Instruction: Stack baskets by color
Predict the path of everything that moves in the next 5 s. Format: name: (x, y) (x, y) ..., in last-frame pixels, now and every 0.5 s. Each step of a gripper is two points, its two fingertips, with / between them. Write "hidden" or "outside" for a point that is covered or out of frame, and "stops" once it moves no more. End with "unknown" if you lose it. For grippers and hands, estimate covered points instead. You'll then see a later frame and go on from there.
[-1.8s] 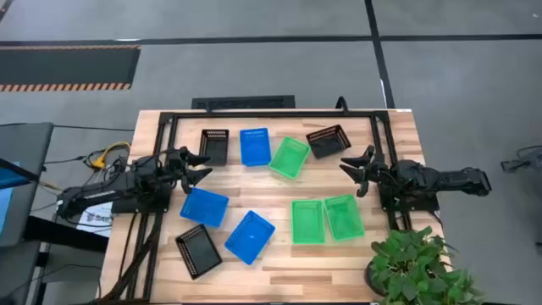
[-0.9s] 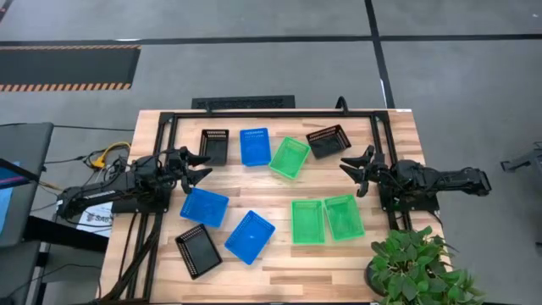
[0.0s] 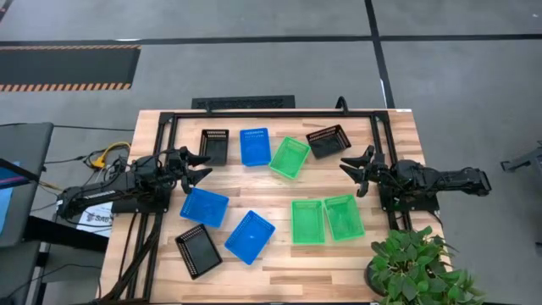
green plastic basket: (344, 217) (344, 217) (344, 217) (344, 217) (344, 217) (344, 217) (334, 198) (324, 180) (313, 161) (301, 156) (291, 153)
robot's left gripper: (210, 159)/(212, 170) (210, 158)/(211, 165) (209, 158)/(208, 156) (197, 146)/(187, 143) (194, 134)/(190, 134) (208, 138)/(206, 139) (207, 136)/(206, 138) (207, 137)/(206, 138) (206, 134)/(205, 134) stops
robot's right gripper: (339, 166)/(341, 159) (339, 166)/(341, 159) (343, 158)/(343, 156) (349, 142)/(348, 140) (350, 170)/(361, 166) (351, 207)/(361, 203) (354, 212)/(364, 208) (357, 207)/(357, 207) (324, 157)/(324, 157) (302, 149)/(303, 149) (302, 156)/(302, 157)

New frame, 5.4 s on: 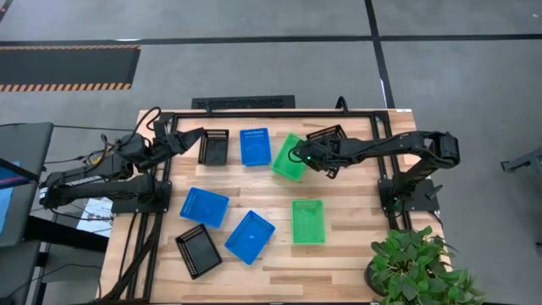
black plastic basket: (329, 141) (329, 141) (329, 141) (329, 141) (329, 141) (329, 142) (330, 143) (329, 142) (322, 126) (298, 107) (254, 110)
robot's left gripper: (203, 130)/(203, 129) (203, 130)/(203, 129) (202, 129)/(203, 128) (202, 128)/(202, 127) (202, 129)/(202, 128) (204, 132)/(204, 131) (205, 132)/(204, 132) (205, 132)/(204, 132) (205, 132)/(204, 132) (205, 132)/(204, 132) (195, 125)/(191, 124)
robot's right gripper: (304, 160)/(306, 161) (304, 159)/(307, 161) (307, 152)/(315, 154) (322, 153)/(331, 153) (340, 147)/(351, 149) (340, 149)/(348, 156) (340, 149)/(346, 156) (344, 149)/(344, 150) (339, 132)/(339, 132) (314, 99)/(314, 99) (265, 105)/(265, 105)

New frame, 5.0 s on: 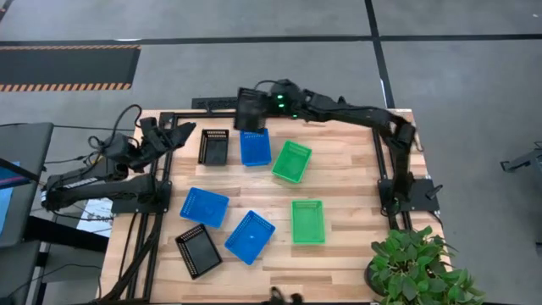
black plastic basket: (251, 110) (221, 133) (213, 140) (214, 140) (214, 141) (213, 142) (212, 144) (212, 143) (215, 143) (217, 147) (217, 148)
robot's right gripper: (262, 105)/(262, 105) (230, 126)/(230, 126) (221, 133)/(222, 134) (227, 134)/(227, 135) (226, 134)/(227, 134) (222, 133)/(223, 133) (220, 139)/(221, 140) (222, 136)/(223, 137) (225, 135)/(227, 136) (225, 136)/(229, 136) (225, 130)/(233, 129)

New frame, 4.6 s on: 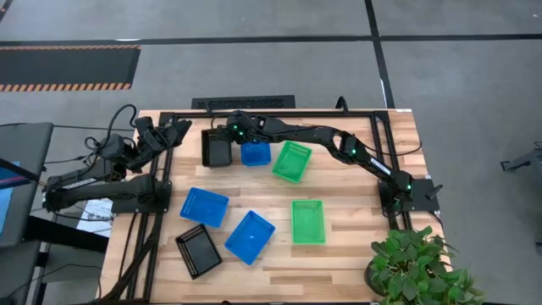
blue plastic basket: (250, 237) (250, 237) (250, 237) (250, 237) (250, 237) (250, 237) (250, 238) (246, 231) (250, 186) (261, 130) (273, 99)
robot's left gripper: (191, 122)/(186, 122) (191, 123)/(187, 123) (199, 136)/(199, 136) (202, 145)/(203, 146) (202, 147)/(202, 149) (201, 148)/(201, 150) (201, 148)/(201, 150) (201, 148)/(201, 150) (200, 145)/(199, 145) (199, 141)/(198, 140) (199, 141)/(198, 140)
robot's right gripper: (224, 136)/(229, 136) (228, 127)/(235, 126) (279, 159)/(285, 153) (256, 200)/(257, 190) (240, 221)/(237, 211) (240, 231)/(235, 223) (245, 232)/(240, 224) (245, 226)/(245, 226) (253, 184)/(253, 184) (278, 116)/(278, 116) (274, 108)/(274, 108)

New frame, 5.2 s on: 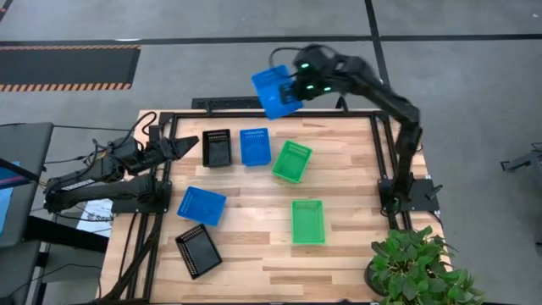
blue plastic basket: (277, 92) (276, 107) (256, 133) (257, 140) (257, 142) (257, 144) (257, 148) stops
robot's right gripper: (292, 93)/(292, 93) (296, 114)/(296, 114) (266, 136)/(266, 136) (266, 143)/(266, 143) (267, 145)/(267, 145) (266, 145)/(269, 145) (264, 146)/(269, 146) (263, 135)/(273, 135) (304, 194)/(316, 192) (314, 221)/(327, 219) (315, 226)/(326, 224)

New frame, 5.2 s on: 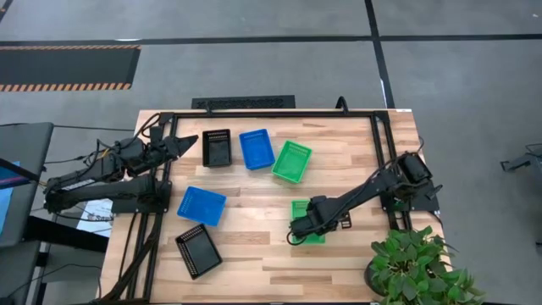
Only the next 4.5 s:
green plastic basket: (307, 222) (302, 204) (297, 151) (294, 154) (293, 156) (293, 158) stops
robot's right gripper: (319, 225)/(325, 224) (317, 206)/(317, 206) (301, 157)/(302, 157) (299, 166)/(299, 167) (300, 166)/(301, 166) (301, 166)/(303, 167) (300, 167)/(303, 169) (296, 162)/(304, 165) (288, 180)/(296, 179) (288, 193)/(293, 191)

